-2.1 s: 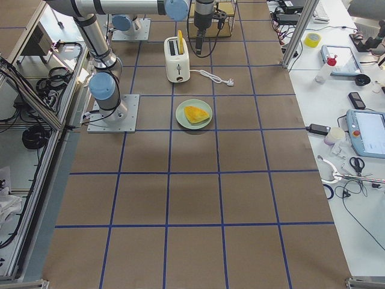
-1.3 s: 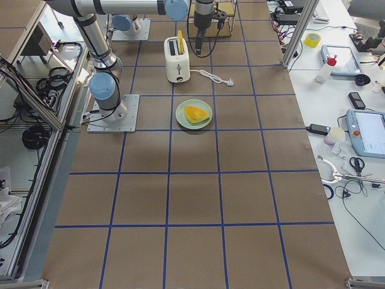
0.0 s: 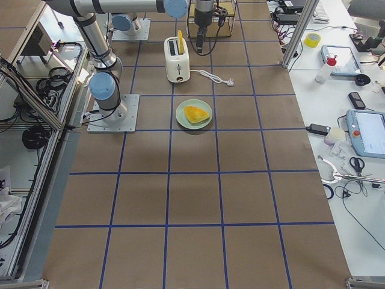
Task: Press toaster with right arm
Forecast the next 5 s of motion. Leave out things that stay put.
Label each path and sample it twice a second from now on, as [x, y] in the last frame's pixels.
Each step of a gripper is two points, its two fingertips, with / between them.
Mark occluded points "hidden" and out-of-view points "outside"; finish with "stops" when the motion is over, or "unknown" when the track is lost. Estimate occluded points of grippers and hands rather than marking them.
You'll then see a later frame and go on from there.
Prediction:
robot gripper: [199, 52]/[200, 52] [199, 53]/[200, 53] [199, 55]/[200, 55] [200, 58]/[201, 58] [199, 63]/[200, 63] [196, 67]/[197, 67] [190, 69]/[192, 69] [186, 71]/[187, 71] [183, 70]/[184, 70] [180, 68]/[182, 68] [179, 68]/[180, 68]

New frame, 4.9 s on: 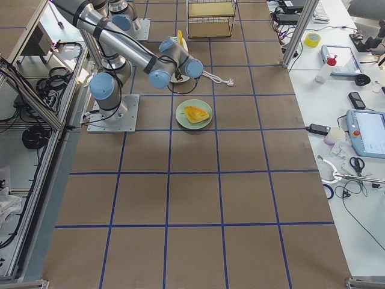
robot gripper: [179, 67]/[180, 67] [179, 68]/[180, 68] [179, 69]/[180, 69] [179, 71]/[180, 71] [179, 72]/[180, 72] [179, 73]/[180, 73] [180, 72]/[181, 72] [182, 72]/[183, 72] [189, 76]/[191, 76] [194, 74]/[196, 74] [196, 63]/[197, 63]

